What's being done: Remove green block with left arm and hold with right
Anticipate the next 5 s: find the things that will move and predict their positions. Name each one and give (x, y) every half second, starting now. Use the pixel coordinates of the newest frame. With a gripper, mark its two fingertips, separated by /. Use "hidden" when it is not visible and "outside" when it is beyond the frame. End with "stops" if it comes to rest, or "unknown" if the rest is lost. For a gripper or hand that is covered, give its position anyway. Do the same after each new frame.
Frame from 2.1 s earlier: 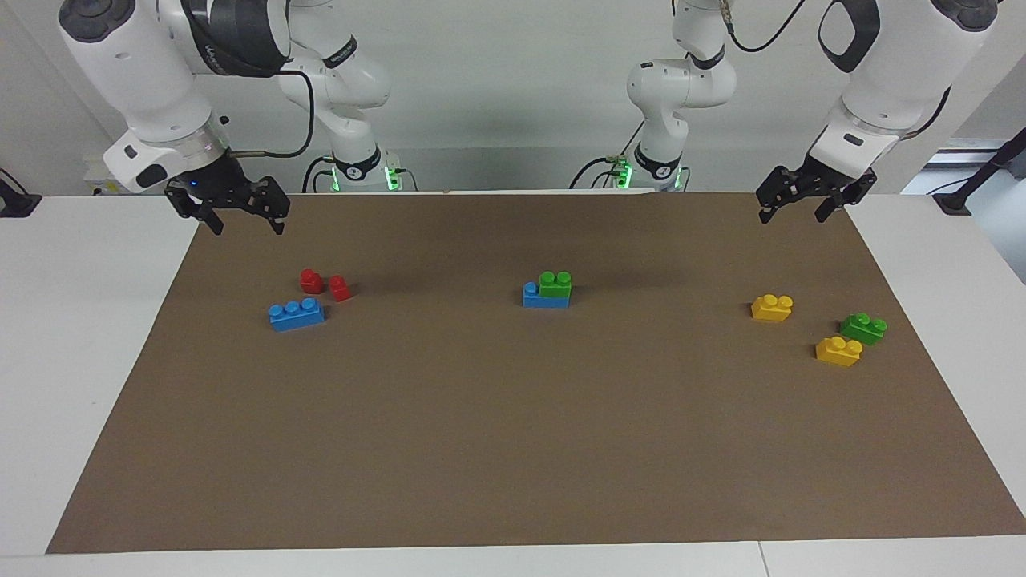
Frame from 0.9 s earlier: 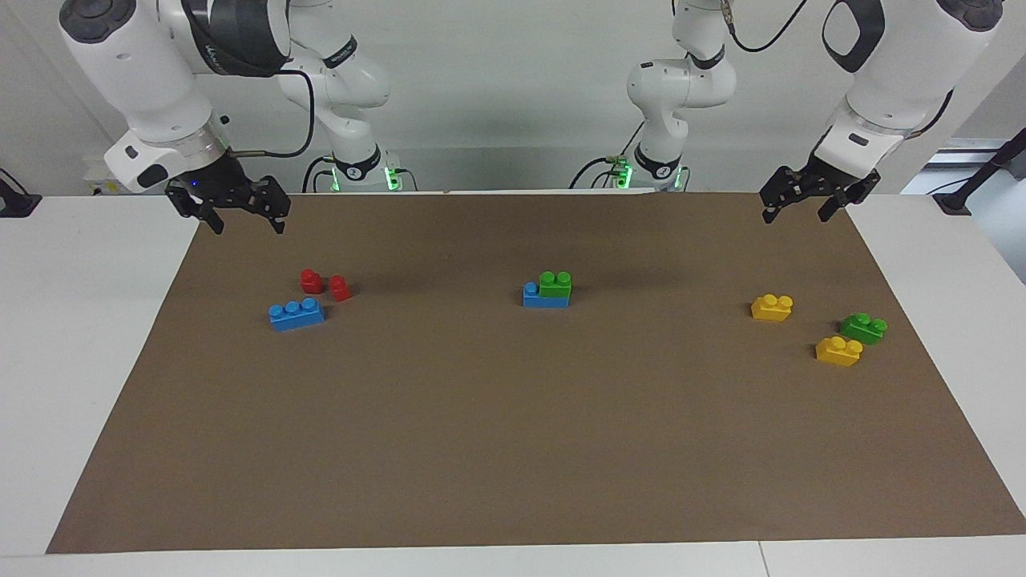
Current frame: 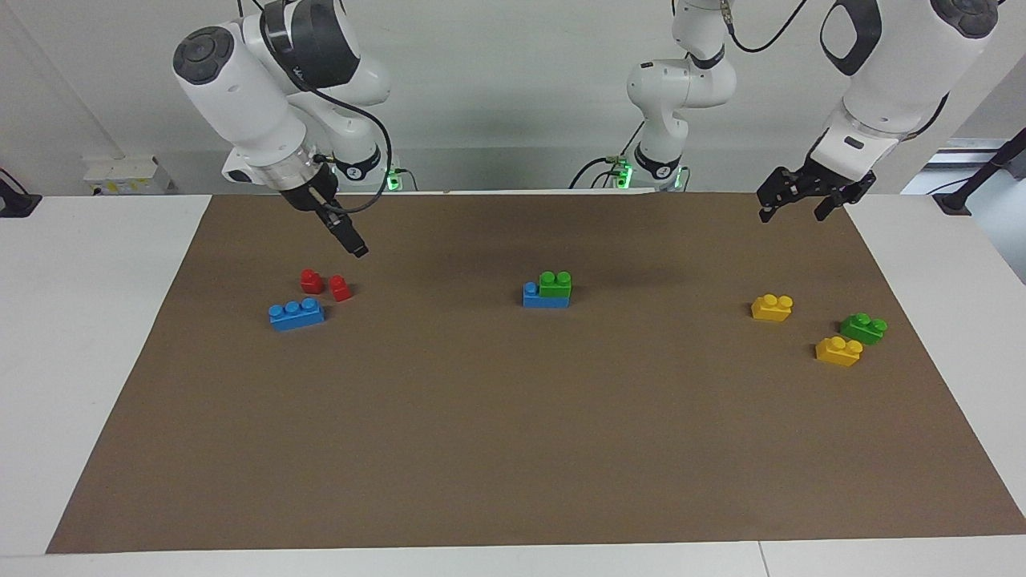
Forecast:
robot's left gripper: (768, 218)/(819, 215) (752, 222)/(799, 214) (726, 226)/(767, 212) (678, 240)/(708, 217) (631, 252)/(651, 223) (613, 269)/(611, 235) (592, 292)/(583, 258) (582, 300)/(571, 265) (570, 295)/(560, 261) stops
robot's right gripper: (342, 221)/(363, 253) (373, 225)/(384, 262) (417, 227)/(421, 266) (450, 229)/(452, 268) (471, 236)/(474, 272) (488, 240)/(491, 275) (495, 252)/(498, 287) (508, 260)/(512, 293) (514, 266)/(517, 299) (523, 273)/(526, 305) (529, 272)/(532, 303)

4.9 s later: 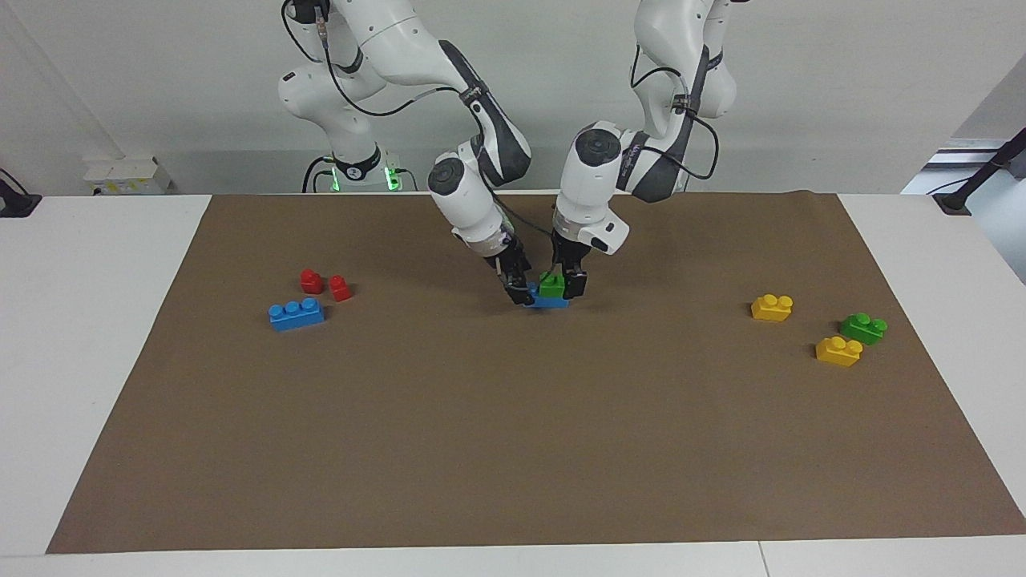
green block: (555, 284) (555, 284) (555, 281) (556, 279) (558, 276) (558, 275) (563, 273) (575, 269) (625, 275) (718, 298) (767, 320)
robot's left gripper: (569, 299)/(558, 266) (567, 301)/(556, 268) (567, 301)/(556, 268) (566, 300)/(556, 267) (566, 297)/(556, 264) (564, 293)/(558, 266) (562, 285)/(559, 273) (580, 277)/(576, 265) (654, 291)/(651, 278) (742, 304)/(741, 291) (777, 325)/(776, 313)

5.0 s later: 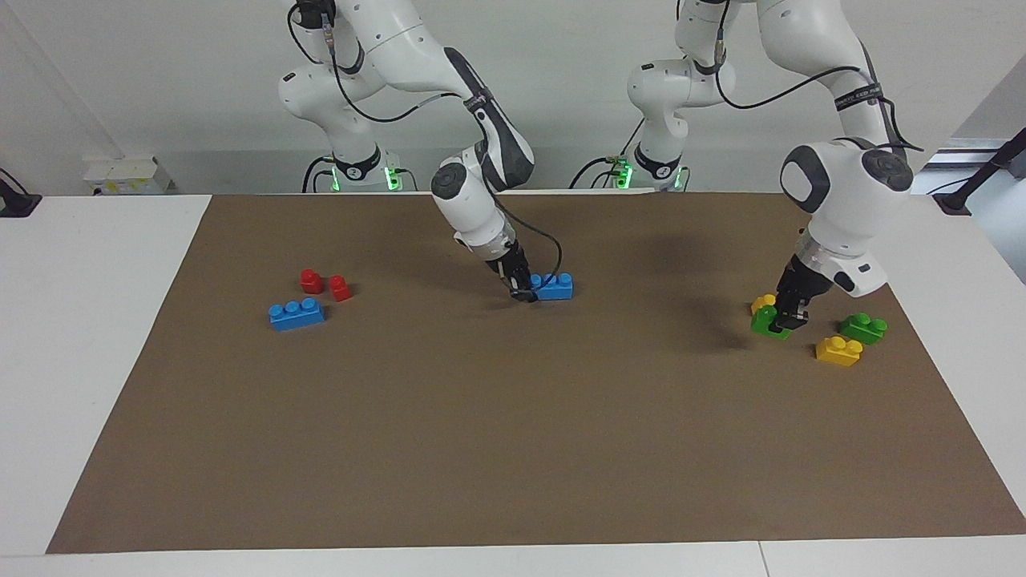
green block: (771, 322) (776, 354) stops
long blue block: (550, 287) (527, 300) (439, 315) (372, 320) (338, 324) (345, 328) (354, 330) stops
robot's left gripper: (778, 329)/(777, 317) (782, 362)/(782, 349) (783, 365)/(784, 352) (783, 373)/(794, 341) (786, 344)/(809, 318) (784, 289)/(825, 278) (767, 239)/(814, 233) (767, 229)/(815, 223) stops
robot's right gripper: (534, 289)/(535, 301) (514, 301)/(515, 313) (408, 321)/(409, 335) (340, 325)/(341, 338) (325, 328)/(326, 341) (334, 334)/(336, 347) (341, 337)/(343, 349) (341, 337)/(343, 349) (347, 334)/(349, 352) (346, 327)/(347, 357) (326, 304)/(329, 341)

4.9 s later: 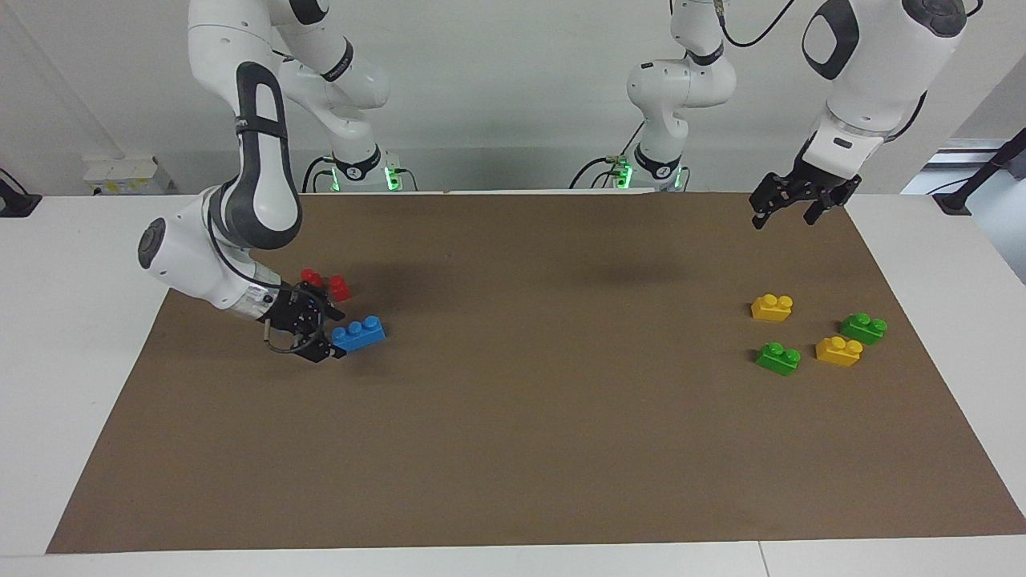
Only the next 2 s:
robot's right gripper: (332, 310)/(334, 347) (294, 281)/(309, 312) (231, 259)/(275, 272) (216, 232)/(269, 235) (214, 225)/(268, 229)

